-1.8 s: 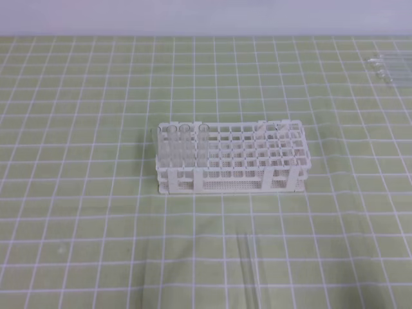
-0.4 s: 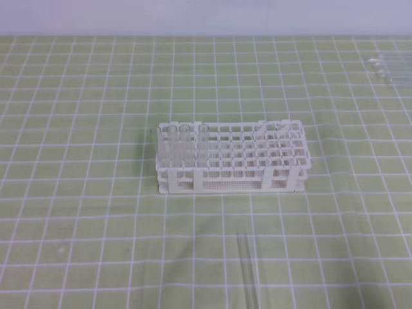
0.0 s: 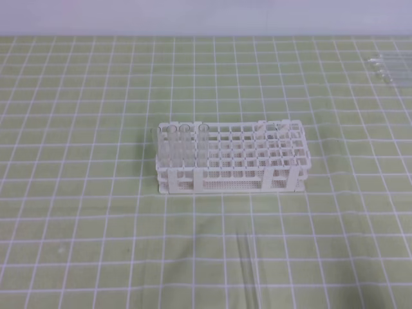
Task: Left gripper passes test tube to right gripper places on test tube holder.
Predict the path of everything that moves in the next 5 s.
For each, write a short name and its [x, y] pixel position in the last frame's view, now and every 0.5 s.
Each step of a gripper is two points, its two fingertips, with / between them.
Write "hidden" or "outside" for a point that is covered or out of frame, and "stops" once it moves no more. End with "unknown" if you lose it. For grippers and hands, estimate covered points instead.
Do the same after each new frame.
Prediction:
clear glass test tube: [247, 273] [247, 273] [247, 273] [247, 273] hidden [247, 273] [247, 273] hidden hidden hidden [244, 213]
left gripper: outside outside [128, 251]/[119, 261] [226, 282]/[212, 284] [261, 308]/[239, 307] [272, 308]/[235, 307] [268, 308]/[242, 308] [259, 308]/[247, 308] [251, 308]/[239, 308] [237, 257]/[238, 265] [218, 244]/[228, 257]

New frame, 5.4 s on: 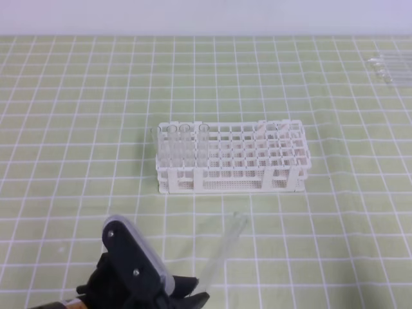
clear glass test tube: [220, 255] [241, 262] [261, 261] [275, 252] [298, 240] [310, 235] [318, 232] [330, 229] [342, 228] [341, 231] [344, 227]
left gripper: [197, 281]/[209, 296] [218, 281]/[228, 298] [239, 279]/[250, 296] [253, 271]/[264, 289] [277, 259]/[287, 277] [290, 257]/[301, 275] [300, 259]/[312, 277] [313, 256]/[325, 274] [325, 252]/[337, 269] [325, 254]/[338, 272] [329, 251]/[342, 268]
right gripper: outside outside outside outside outside outside [323, 212]/[337, 169] [324, 210]/[337, 173] [325, 206]/[336, 179] [327, 207]/[335, 187] [327, 208]/[335, 189]

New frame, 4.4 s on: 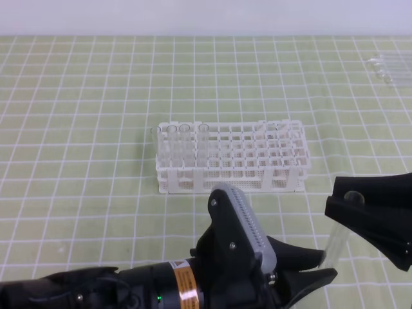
clear glass test tube: [340, 232] [343, 228] [347, 223] [350, 219] [352, 216] [354, 214] [354, 214] [354, 212] [353, 209] [362, 152] [280, 103]
left gripper: [324, 255]/[337, 272] [328, 251]/[341, 269] [332, 248]/[345, 265] [325, 241]/[340, 259] [270, 217]/[294, 243] [190, 234]/[209, 264] [115, 285]/[117, 308] [107, 291]/[109, 308] stops
right gripper: [327, 207]/[335, 187] [327, 208]/[335, 188] [327, 209]/[335, 190] [328, 208]/[336, 190] [331, 201]/[340, 183] [333, 197]/[343, 179] [333, 196]/[343, 179] [333, 193]/[343, 176] [333, 189]/[344, 171] [340, 130]/[354, 115] [263, 79]/[279, 67]

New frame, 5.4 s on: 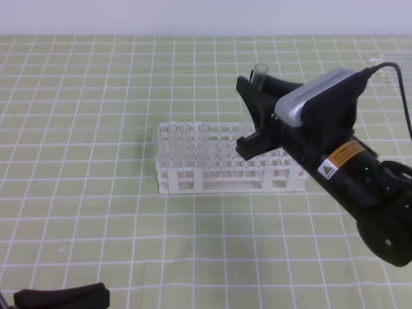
clear glass test tube: [252, 112] [224, 127] [218, 131] [215, 135] [214, 140] [214, 140] hidden [214, 156] stops
left gripper: [107, 291]/[109, 308] [99, 302]/[101, 308] [99, 302]/[101, 308] [99, 302]/[101, 308] [99, 302]/[101, 308] [99, 302]/[101, 308] [99, 302]/[101, 308] [99, 302]/[101, 308] [99, 302]/[101, 308] [99, 301]/[101, 308] [97, 299]/[100, 308]
right gripper: [239, 83]/[254, 75] [210, 103]/[224, 97] [204, 107]/[218, 101] [201, 112]/[215, 106] [200, 117]/[213, 111] [200, 117]/[213, 111] [202, 110]/[217, 102] [232, 79]/[248, 70] [349, 59]/[361, 49] outside outside

